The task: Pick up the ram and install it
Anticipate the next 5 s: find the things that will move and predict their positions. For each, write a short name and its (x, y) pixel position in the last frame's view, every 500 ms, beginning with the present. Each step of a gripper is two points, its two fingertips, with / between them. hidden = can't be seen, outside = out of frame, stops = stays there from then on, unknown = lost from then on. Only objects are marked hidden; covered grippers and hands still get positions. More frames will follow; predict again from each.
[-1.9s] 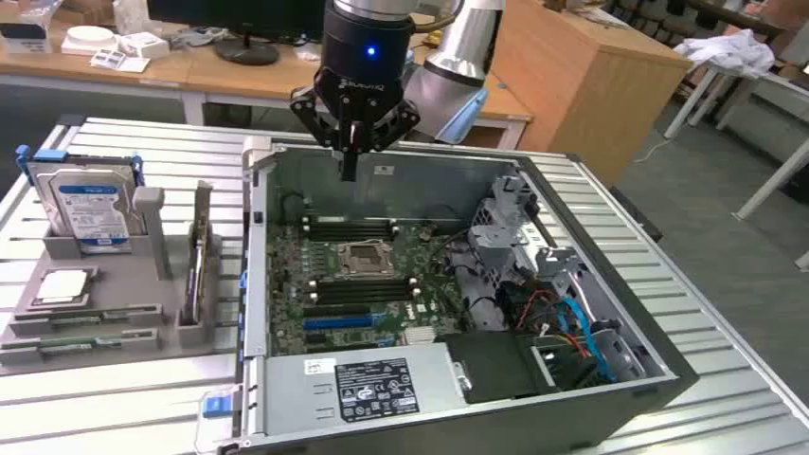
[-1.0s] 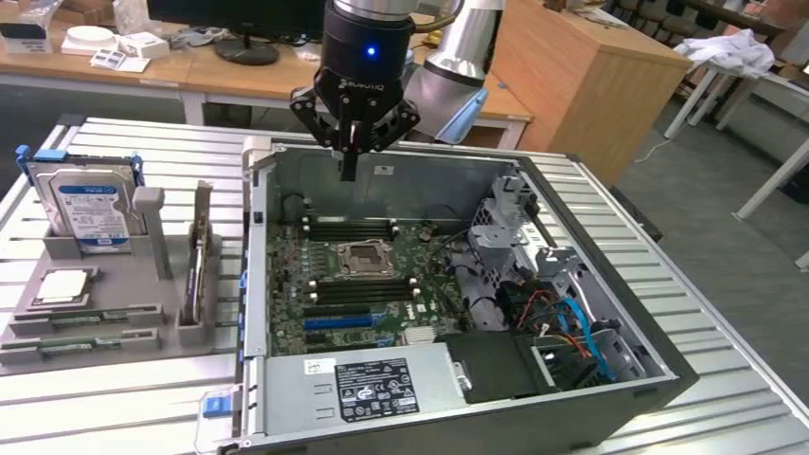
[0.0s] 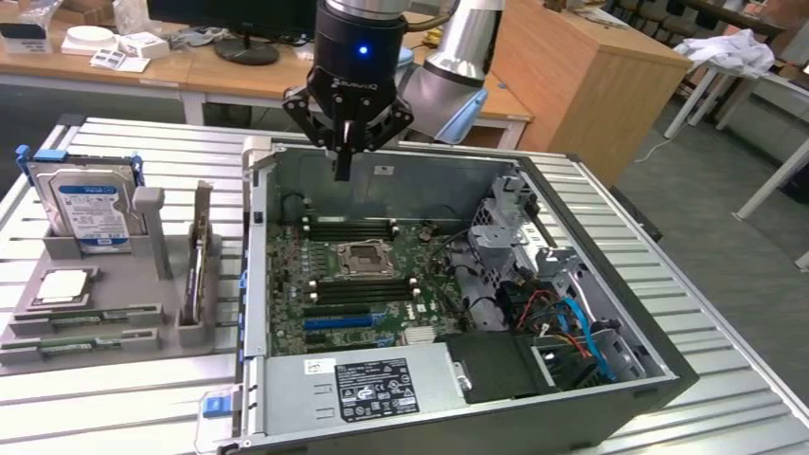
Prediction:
gripper: (340, 175)/(339, 175) (331, 175)/(331, 175) (320, 175)/(319, 175) (308, 174)/(308, 174) (296, 174)/(296, 174) (284, 174)/(284, 174) (270, 173)/(269, 173) (254, 173)/(253, 173) (238, 172)/(237, 172) (222, 172)/(221, 172) (204, 171)/(203, 171)

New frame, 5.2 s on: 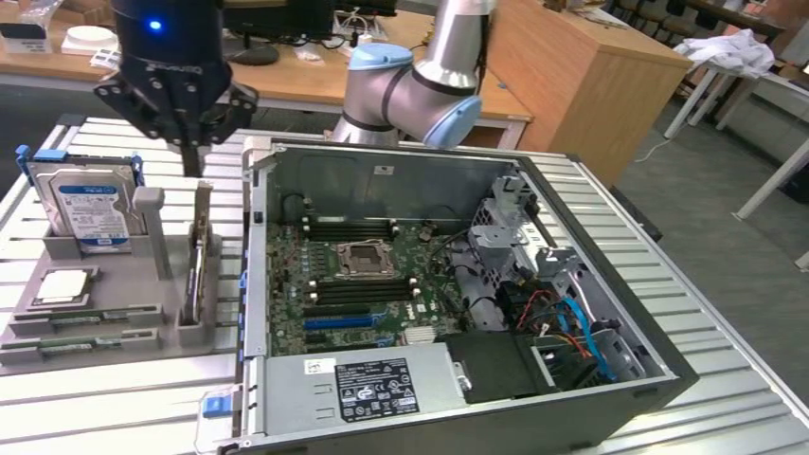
gripper: (196, 171)/(195, 171) (176, 171)/(175, 171) (154, 170)/(154, 170) (133, 169)/(133, 169) (113, 169)/(112, 169) (92, 168)/(92, 168) (72, 168)/(71, 168) (60, 168)/(60, 168) stops

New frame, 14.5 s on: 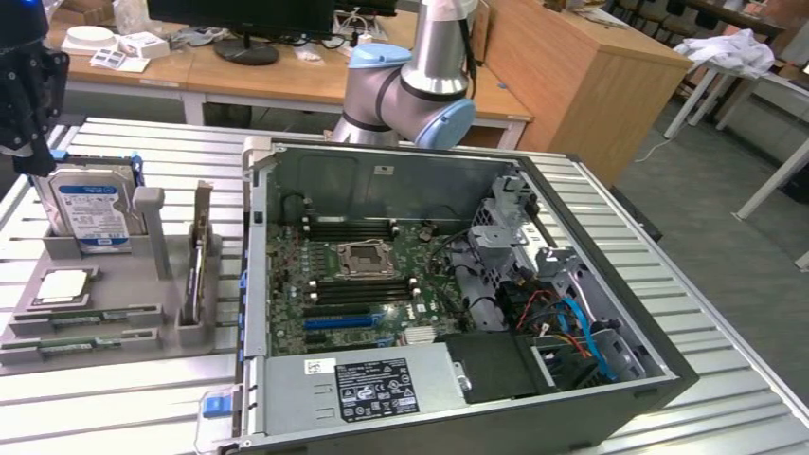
gripper: (40, 170)/(40, 170) (39, 170)/(39, 171) (39, 171)/(39, 171) (38, 171)/(38, 172) (38, 171)/(38, 172) (38, 171)/(38, 172) (38, 171)/(38, 172) (43, 172)/(42, 172) (50, 172)/(49, 172) (56, 172)/(56, 173) (56, 172)/(56, 173)

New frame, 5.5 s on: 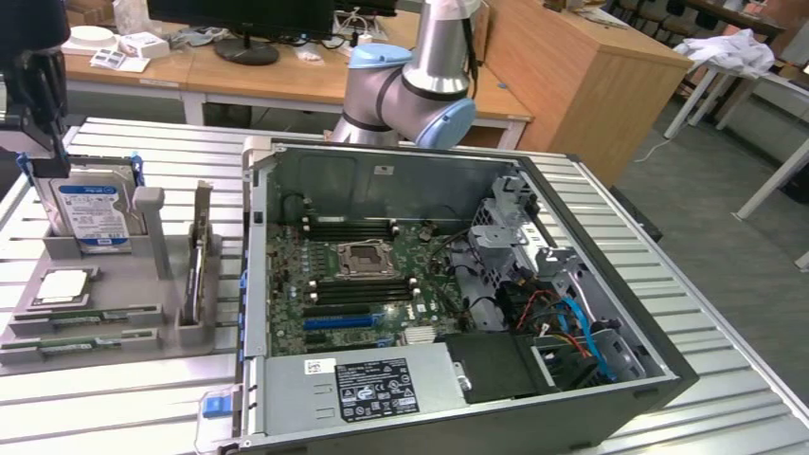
gripper: (56, 173)/(56, 173) (55, 175)/(54, 175) (53, 178)/(52, 179) (52, 179)/(52, 180) (51, 180)/(51, 181) (53, 175)/(48, 188) (54, 173)/(46, 191) (57, 179)/(49, 197) (60, 187)/(52, 205) (63, 194)/(56, 212) (65, 201)/(59, 220)

